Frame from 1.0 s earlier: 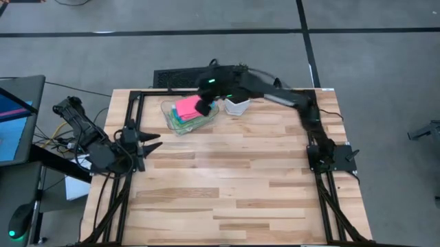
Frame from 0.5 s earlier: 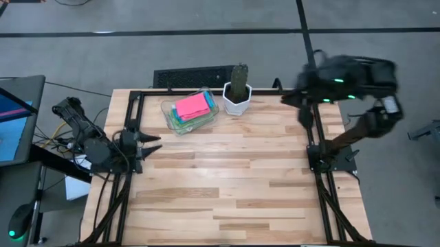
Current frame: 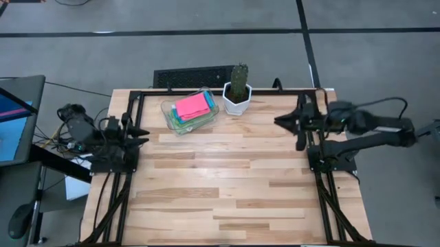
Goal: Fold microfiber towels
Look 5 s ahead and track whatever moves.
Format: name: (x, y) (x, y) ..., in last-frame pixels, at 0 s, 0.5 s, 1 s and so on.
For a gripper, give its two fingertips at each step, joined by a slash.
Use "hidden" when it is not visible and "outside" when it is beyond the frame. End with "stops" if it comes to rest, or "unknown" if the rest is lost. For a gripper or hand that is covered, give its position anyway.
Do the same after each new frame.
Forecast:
robot's left gripper: (151, 134)/(150, 140) (162, 145)/(162, 151) (167, 153)/(166, 159) stops
robot's right gripper: (274, 122)/(274, 118) (274, 135)/(274, 132) (274, 139)/(274, 136) (272, 143)/(272, 141) stops

